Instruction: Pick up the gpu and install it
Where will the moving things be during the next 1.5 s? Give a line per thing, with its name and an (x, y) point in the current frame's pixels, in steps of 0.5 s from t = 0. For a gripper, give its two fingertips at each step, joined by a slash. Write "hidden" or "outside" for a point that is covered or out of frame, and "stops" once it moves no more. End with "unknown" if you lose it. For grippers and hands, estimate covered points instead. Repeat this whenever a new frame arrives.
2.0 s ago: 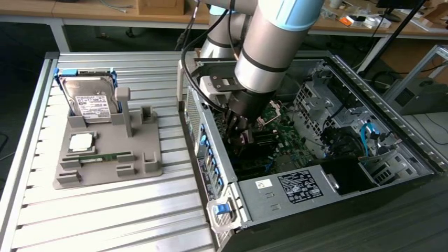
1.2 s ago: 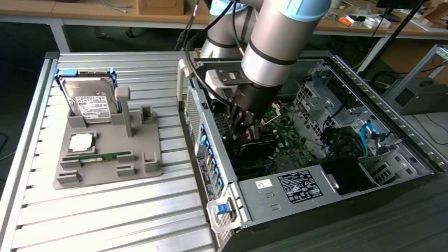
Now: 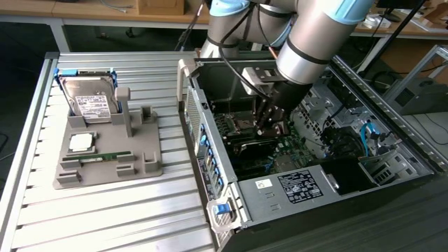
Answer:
gripper: (254, 136)/(254, 136) (264, 134)/(264, 134) (274, 132)/(274, 132) (282, 131)/(282, 131)

